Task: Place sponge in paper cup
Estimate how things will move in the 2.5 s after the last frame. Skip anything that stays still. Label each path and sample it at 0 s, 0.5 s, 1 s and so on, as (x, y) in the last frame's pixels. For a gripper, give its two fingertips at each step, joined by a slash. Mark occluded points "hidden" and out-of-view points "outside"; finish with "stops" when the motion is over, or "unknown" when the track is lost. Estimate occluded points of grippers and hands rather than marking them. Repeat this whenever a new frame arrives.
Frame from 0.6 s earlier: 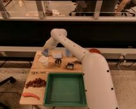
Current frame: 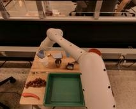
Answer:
blue sponge: (41, 54) (40, 56) (41, 58) (41, 57) (39, 57) (39, 57)
robot's right gripper: (40, 53)/(39, 53) (39, 56)/(38, 56) (40, 57)/(39, 57) (40, 57)/(39, 57) (41, 59)/(35, 55) (43, 61)/(32, 53)

